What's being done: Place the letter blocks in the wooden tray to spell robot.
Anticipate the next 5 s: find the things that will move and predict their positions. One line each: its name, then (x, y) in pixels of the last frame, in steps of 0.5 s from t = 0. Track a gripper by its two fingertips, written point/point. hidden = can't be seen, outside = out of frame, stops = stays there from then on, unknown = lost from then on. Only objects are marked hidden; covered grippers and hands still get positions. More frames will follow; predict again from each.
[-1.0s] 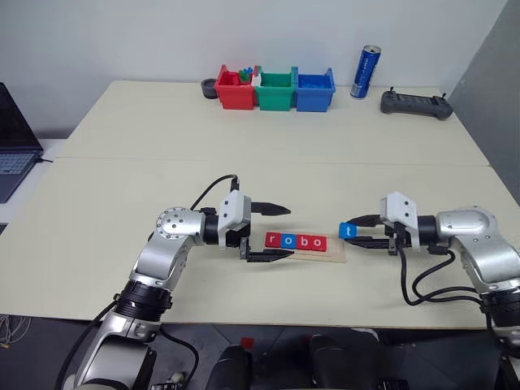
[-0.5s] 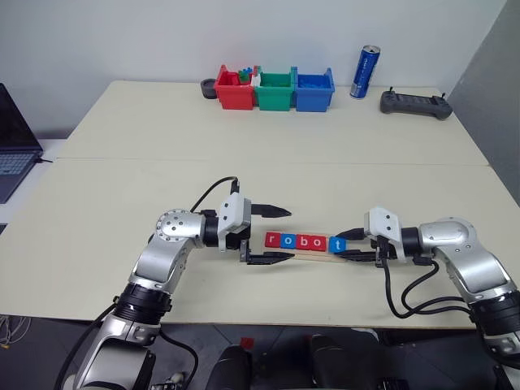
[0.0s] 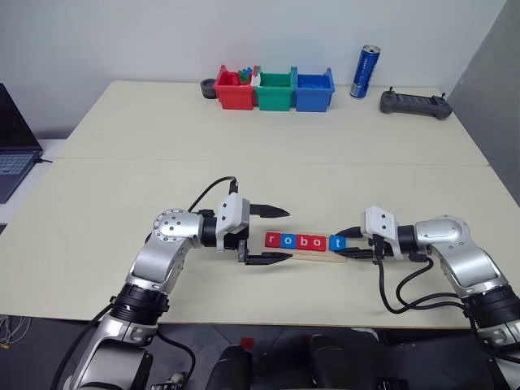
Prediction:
right gripper: (335, 234)/(334, 252) (331, 232)/(330, 250) (326, 231)/(325, 242) (321, 230)/(320, 235) (322, 234)/(322, 238) (325, 237)/(325, 241) (332, 239)/(332, 242) (339, 242)/(339, 244) (340, 242)/(339, 244) (339, 240)/(338, 245) (345, 234)/(345, 256)

